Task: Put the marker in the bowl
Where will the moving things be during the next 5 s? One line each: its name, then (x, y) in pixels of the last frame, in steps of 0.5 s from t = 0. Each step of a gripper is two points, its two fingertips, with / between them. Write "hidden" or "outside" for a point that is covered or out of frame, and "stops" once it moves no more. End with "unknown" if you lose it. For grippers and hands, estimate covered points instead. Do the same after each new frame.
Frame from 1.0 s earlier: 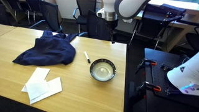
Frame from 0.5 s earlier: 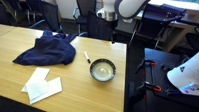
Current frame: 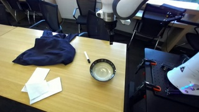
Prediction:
white marker with black cap: (87, 57) (87, 57) (87, 57) (87, 57) (87, 57) (86, 57) (86, 57) (88, 56) (97, 59) (106, 67) (104, 70)
gripper: (109, 37)/(111, 44) (99, 47)/(95, 54) (91, 53)/(84, 57) (90, 52)/(82, 54) (89, 54)/(82, 55) (87, 54)/(84, 55) (85, 54)/(84, 54) (87, 53)/(85, 54) (95, 54)/(93, 55) (103, 62)/(101, 64) (101, 65)/(99, 66)

